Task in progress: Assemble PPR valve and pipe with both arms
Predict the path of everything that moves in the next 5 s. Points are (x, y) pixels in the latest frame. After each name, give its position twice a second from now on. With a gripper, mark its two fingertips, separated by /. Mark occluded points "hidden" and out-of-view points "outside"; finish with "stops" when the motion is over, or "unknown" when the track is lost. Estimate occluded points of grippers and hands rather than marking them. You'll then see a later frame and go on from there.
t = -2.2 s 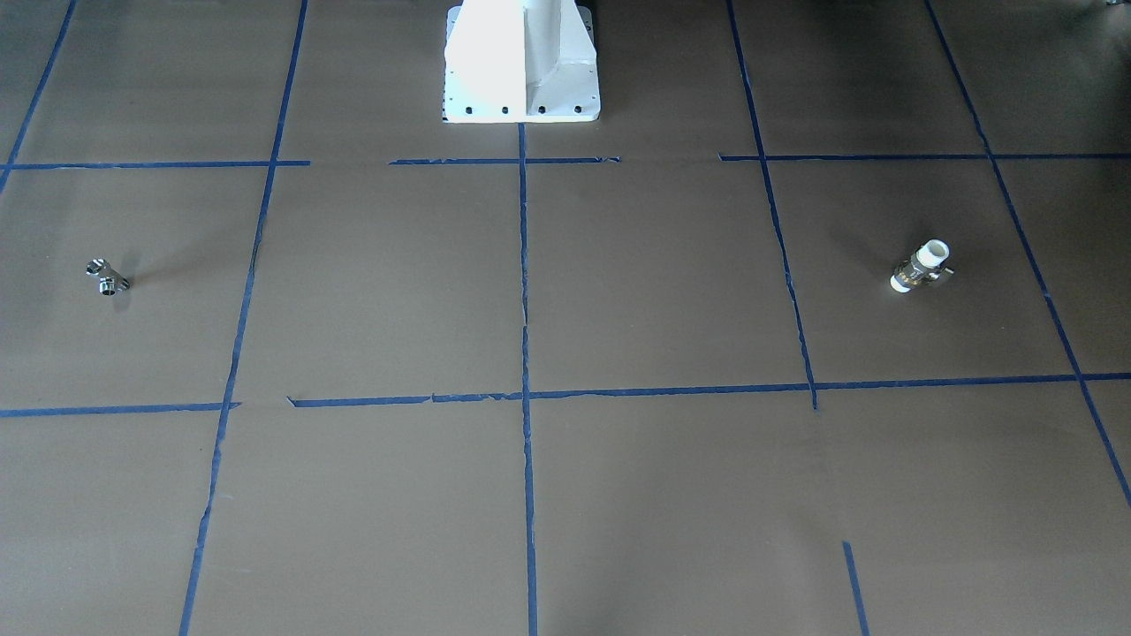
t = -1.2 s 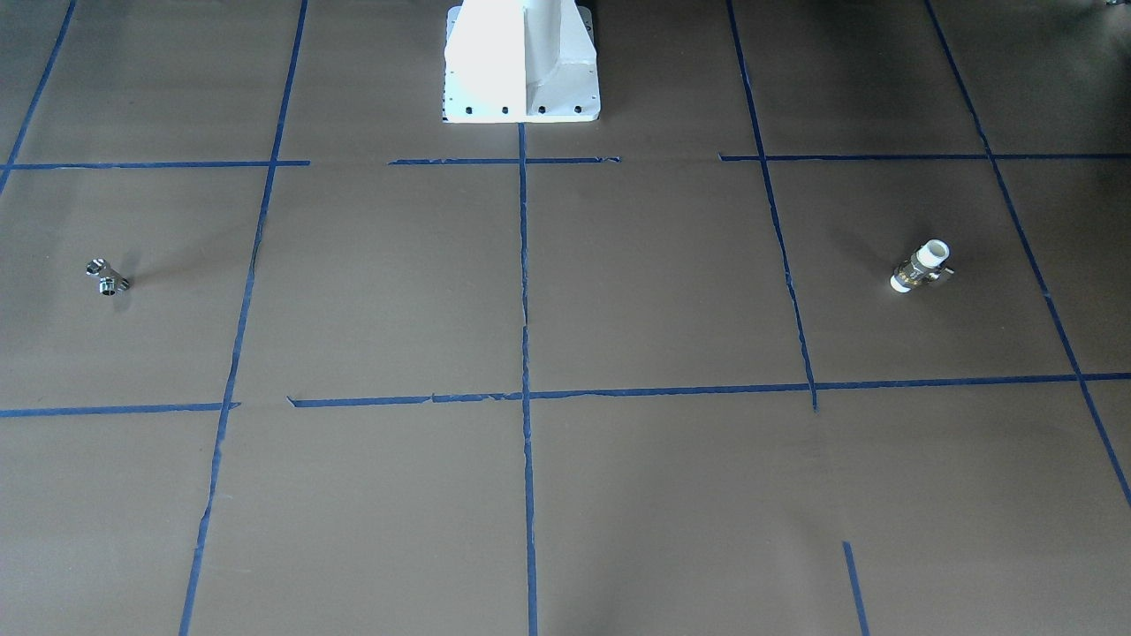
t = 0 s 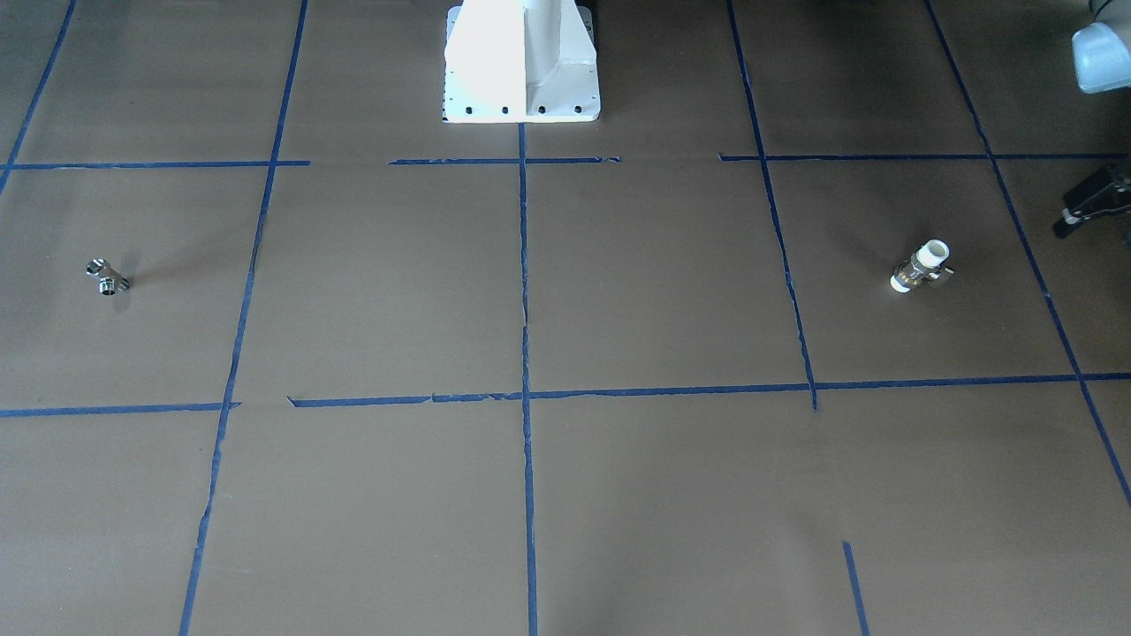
white PPR valve: (921, 267) (921, 267) (920, 266) (919, 262) (917, 259) (894, 258) (782, 267) (671, 276) (569, 284) (553, 283) (537, 282)
robot's left gripper: (1129, 250)/(1064, 240) (1022, 265)/(962, 260) (968, 264)/(909, 259) (961, 263)/(906, 258) (944, 263)/(917, 261) (937, 245)/(908, 243) (841, 238)/(811, 238) (651, 254)/(619, 253) (568, 277)/(537, 276) (540, 273)/(510, 271) (541, 270)/(506, 268)

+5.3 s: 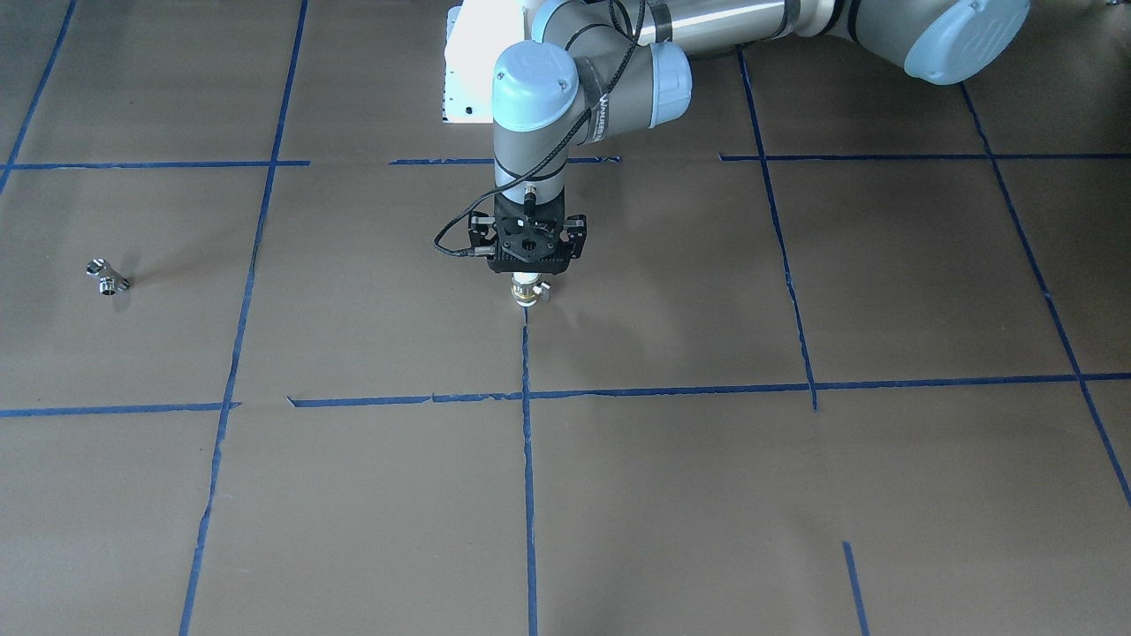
robot's left gripper: (550, 267)/(497, 264) (588, 255)/(521, 251) (750, 238)/(681, 222) (1018, 241)/(944, 218) outside outside stops
robot's right gripper: outside outside outside outside outside (85, 254)/(13, 273) (114, 259)/(45, 275) (126, 264)/(59, 279) (133, 259)/(67, 274) (132, 262)/(66, 277) (131, 266)/(75, 278)

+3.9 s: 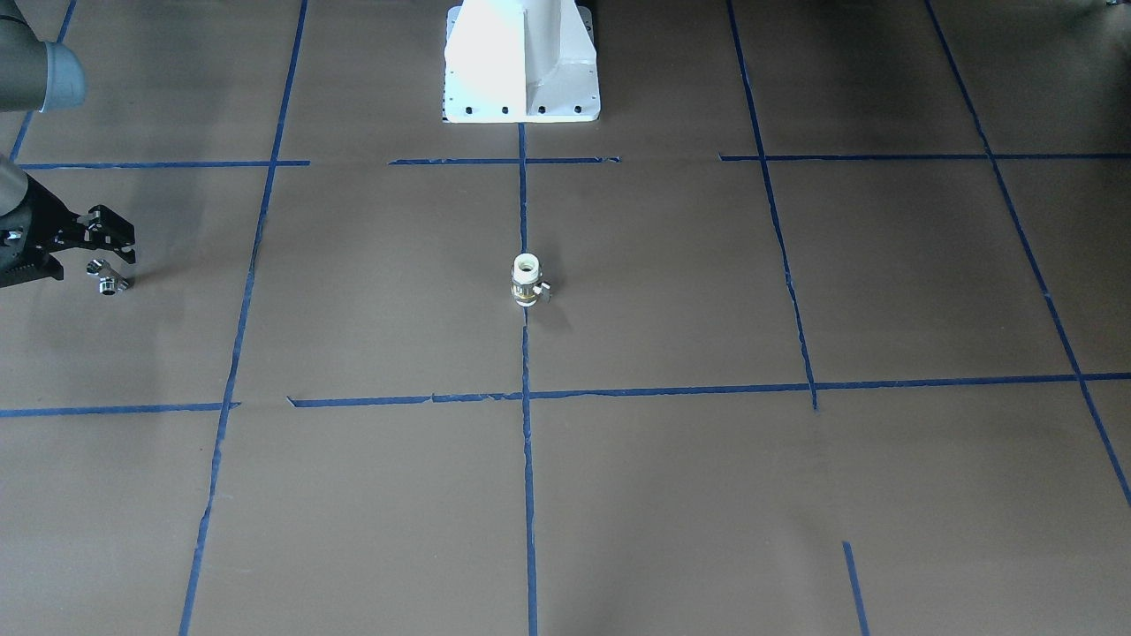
chrome pipe fitting: (108, 277) (108, 277) (108, 277) (122, 277) (176, 277) (246, 272) (377, 251) (470, 253) (523, 254) stops
robot's right gripper: (133, 259)/(67, 274) (132, 261)/(66, 276) (134, 264)/(70, 279) (119, 272)/(99, 277) (144, 264)/(124, 269) (263, 269)/(242, 272) (400, 238)/(380, 235) (500, 242)/(482, 234) (538, 260)/(521, 250) stops

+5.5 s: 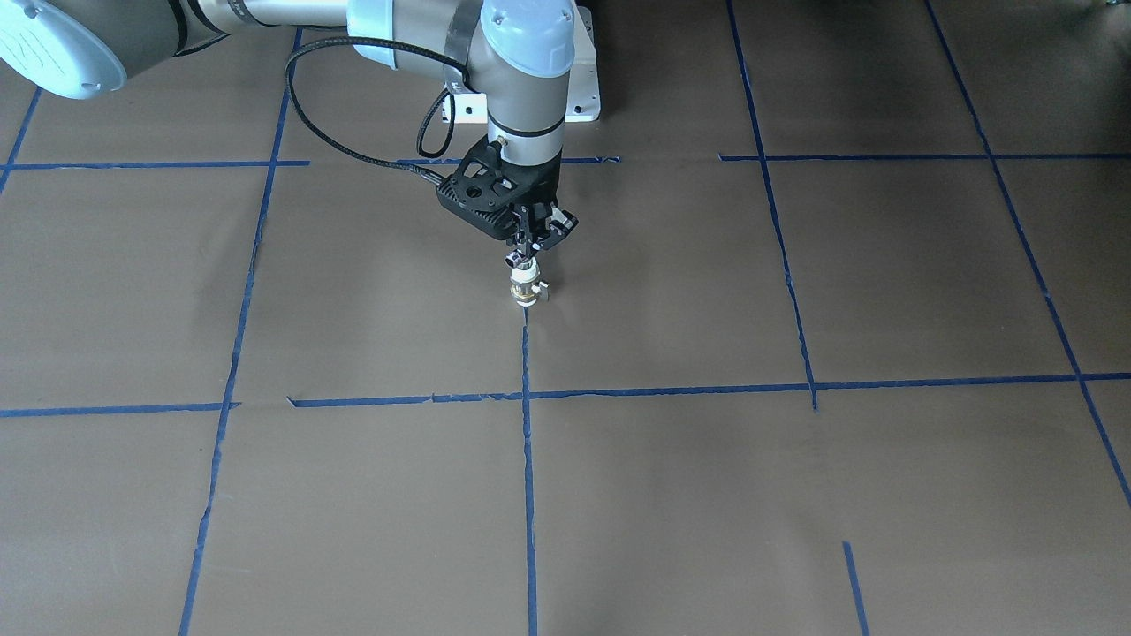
robot's right gripper: (532, 254)/(516, 244) (532, 252)/(517, 242) (529, 257)/(513, 247) (536, 264)/(499, 243) (547, 268)/(489, 238) (488, 302)/(420, 280) (303, 362)/(222, 355) (56, 356)/outside outside outside outside

